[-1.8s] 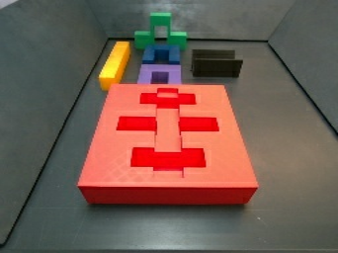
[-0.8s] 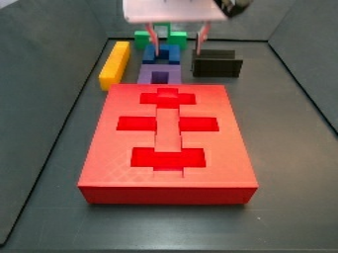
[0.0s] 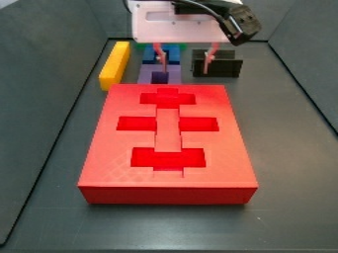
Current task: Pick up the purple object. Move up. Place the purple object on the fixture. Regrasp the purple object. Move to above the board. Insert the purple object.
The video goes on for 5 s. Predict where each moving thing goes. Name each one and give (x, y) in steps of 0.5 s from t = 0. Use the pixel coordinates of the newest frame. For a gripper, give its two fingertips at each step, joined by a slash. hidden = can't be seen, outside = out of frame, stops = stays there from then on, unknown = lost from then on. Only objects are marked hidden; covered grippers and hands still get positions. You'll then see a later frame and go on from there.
purple U-shaped block: (160, 78) (160, 78) (160, 78) (160, 78) (160, 78) (159, 78) (159, 76) (160, 74) (161, 73) (163, 63) (168, 47)
gripper: (204, 71)/(167, 71) (206, 82)/(170, 83) (206, 78)/(169, 79) (197, 84)/(161, 83) (195, 85)/(160, 85) (185, 90)/(164, 89) (182, 88)/(167, 87) (181, 88)/(166, 88) (182, 88)/(167, 87) (183, 69)/(167, 68) (193, 53)/(175, 53)

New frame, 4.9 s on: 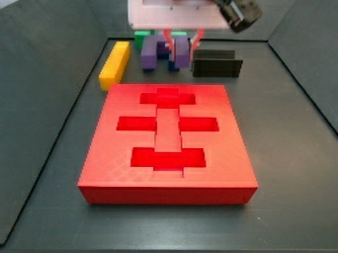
purple U-shaped block: (165, 51) (181, 31) (197, 12) (210, 1) (215, 1) (219, 6) (221, 17) (221, 30) (221, 40) (223, 47) (222, 51)
gripper: (190, 58)/(173, 58) (209, 28)/(191, 29) (222, 18)/(204, 19) outside outside outside (245, 10)/(228, 10) (247, 23)/(230, 24) (244, 34)/(228, 34) (249, 41)/(233, 42) (246, 45)/(230, 46)

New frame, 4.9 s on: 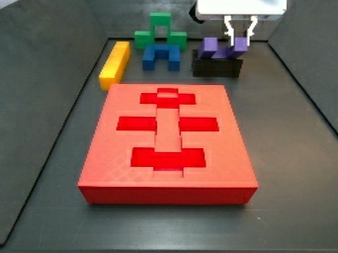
gripper: (247, 45)/(231, 46) (243, 46)/(228, 46) (243, 47)/(227, 47) (251, 49)/(217, 48) (261, 19)/(225, 22) (266, 6)/(229, 1) (266, 13)/(232, 1) (271, 18)/(236, 7) (276, 17)/(237, 16) (280, 11)/(238, 17) (274, 28)/(234, 27)

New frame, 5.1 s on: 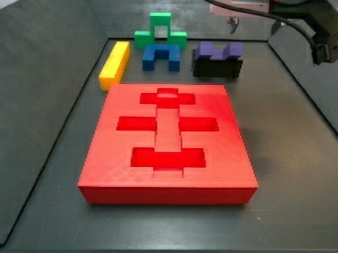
purple U-shaped block: (219, 54) (219, 54) (219, 54) (219, 54) (219, 54) (219, 54) (219, 54) (227, 27) hidden hidden hidden
gripper: (272, 30)/(233, 28) (267, 33)/(230, 33) (259, 44)/(224, 46) (254, 48)/(220, 50) (244, 49)/(229, 50) (244, 49)/(228, 49) (243, 51)/(228, 51) (252, 24)/(236, 25) outside outside outside

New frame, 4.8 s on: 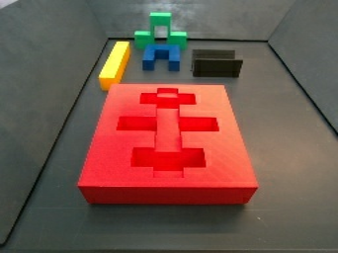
purple U-shaped block: hidden (161, 0) (165, 0) (185, 18) (204, 36) (187, 78) (172, 113) (170, 117) (182, 122) (176, 120) (170, 127)
gripper: outside outside outside outside (258, 1)/(221, 3) (228, 56)/(194, 58) (224, 82)/(188, 85) (217, 92)/(182, 94) (231, 96)/(196, 99) (224, 97)/(190, 99) (219, 106)/(185, 107)

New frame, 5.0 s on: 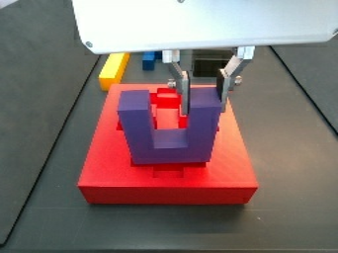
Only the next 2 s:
purple U-shaped block: (170, 127) (170, 132) (166, 136) (169, 143) (171, 152)
gripper: (219, 106)/(185, 107) (217, 113)/(184, 114) (212, 114)/(179, 116) (213, 123)/(183, 124) (211, 134)/(183, 135)

